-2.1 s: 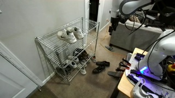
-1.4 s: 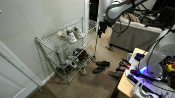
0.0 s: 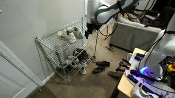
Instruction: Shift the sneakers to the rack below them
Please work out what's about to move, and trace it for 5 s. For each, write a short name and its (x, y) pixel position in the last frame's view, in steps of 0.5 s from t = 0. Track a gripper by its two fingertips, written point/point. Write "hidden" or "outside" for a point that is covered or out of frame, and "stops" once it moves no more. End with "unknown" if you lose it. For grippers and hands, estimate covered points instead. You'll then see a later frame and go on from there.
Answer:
gripper: (91, 34)/(87, 38) (79, 33)/(75, 37) (73, 28)/(69, 33) (75, 28)/(70, 32) (74, 32)/(70, 35) (72, 33)/(69, 35) (70, 34)/(70, 34) (71, 31)/(68, 33) (76, 28)/(72, 32) (77, 31)/(72, 35) (75, 33)/(72, 36)

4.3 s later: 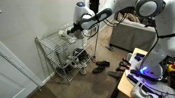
white sneaker: (67, 36) (68, 36) (67, 36) (66, 36) (66, 33) (70, 33) (83, 33) (97, 34) (91, 41) (91, 43) (90, 46)
white sneaker: (76, 32) (76, 32) (75, 33) (75, 32) (75, 30) (80, 29) (91, 29) (102, 28) (96, 37) (95, 39) (94, 42)
gripper: (78, 30)/(73, 34) (76, 33)/(72, 36) (74, 34)/(72, 35) (73, 35)/(73, 35) (72, 30)/(72, 30) (76, 29)/(76, 30) (93, 27)/(93, 27) (102, 26)/(102, 27) (94, 36)/(94, 37) (94, 39)/(94, 39) (93, 39)/(93, 39)

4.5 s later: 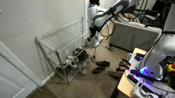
white sneaker: (91, 43) (90, 46) (90, 48) (89, 50) (88, 49) (87, 48) (86, 47) (83, 47) (80, 47) (77, 46) (76, 47)
white sneaker: (95, 39) (94, 42) (94, 44) (93, 46) (92, 45) (92, 44) (90, 44) (87, 44) (84, 44) (82, 44) (81, 45)
gripper: (94, 39)/(93, 39) (93, 39)/(93, 39) (93, 41)/(93, 41) (93, 46)/(92, 47) (90, 43)/(90, 44) (91, 44)/(90, 44) (90, 44)/(90, 44) (88, 46)/(87, 46) (85, 46)/(84, 46) (82, 46)/(81, 46) (80, 44)/(78, 45)

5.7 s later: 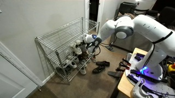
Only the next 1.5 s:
gripper: (83, 43)/(79, 45) (82, 43)/(77, 45) (88, 43)/(83, 46) (96, 44)/(93, 48)

